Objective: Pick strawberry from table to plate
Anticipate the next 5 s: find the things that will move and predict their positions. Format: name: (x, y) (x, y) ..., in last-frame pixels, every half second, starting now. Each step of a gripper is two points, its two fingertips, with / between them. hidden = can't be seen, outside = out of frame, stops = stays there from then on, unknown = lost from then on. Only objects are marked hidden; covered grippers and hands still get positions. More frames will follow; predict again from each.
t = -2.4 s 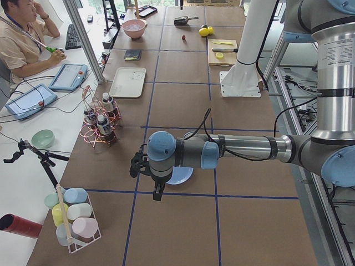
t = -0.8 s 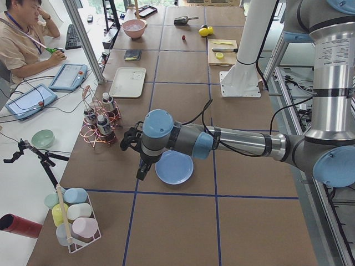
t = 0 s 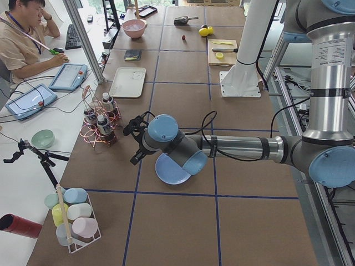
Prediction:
blue plate: (174, 167) (174, 167) (174, 167) (175, 166) (176, 161) (173, 138) (164, 97) (173, 83) (177, 81) stops
robot's left gripper: (136, 160)/(150, 145) (147, 185)/(157, 169) (158, 188)/(163, 177) (163, 187)/(168, 176) (166, 179)/(167, 177) (162, 151)/(163, 150) (156, 108)/(156, 107) (171, 92)/(171, 91) (175, 92)/(175, 91) (174, 92)/(175, 90) (156, 96)/(162, 87)

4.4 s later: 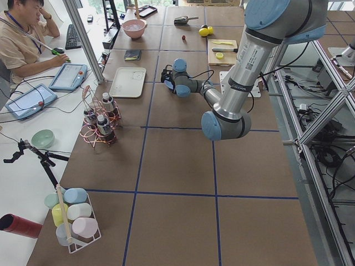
red strawberry: (184, 38) (184, 38) (184, 38) (184, 38) (184, 38) (184, 38) (184, 38) (184, 38) (182, 40) (176, 48) (171, 56)
robot's left gripper: (175, 92)/(175, 90) (160, 95)/(165, 86) (132, 124)/(143, 113) (133, 186)/(141, 167) (147, 203)/(154, 183) (148, 203)/(155, 182) (148, 202)/(154, 182) (148, 203)/(154, 182) (148, 203)/(155, 183) (148, 202)/(155, 182) (149, 200)/(155, 179)
robot's right gripper: (175, 6)/(173, 3) (173, 5)/(171, 1) (172, 8)/(168, 5) (175, 17)/(172, 14) (181, 28)/(179, 24) (183, 36)/(180, 31) (183, 39)/(181, 35) (185, 42)/(183, 38) (184, 42)/(183, 40) (178, 46)/(177, 45) (170, 61)/(170, 59)

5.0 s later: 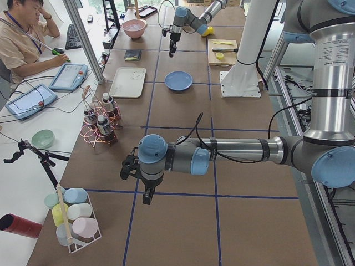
red strawberry: (171, 55) (174, 64) (176, 72) (179, 80) stops
robot's right gripper: (170, 60)/(170, 58) (174, 72)/(173, 69) (177, 82)/(177, 79) (179, 84)/(179, 81) (178, 84)/(178, 80) (174, 80)/(173, 72) (162, 51)/(160, 44) (163, 16)/(161, 11) (179, 11)/(179, 6) (180, 8)/(180, 4) (180, 8)/(180, 3)

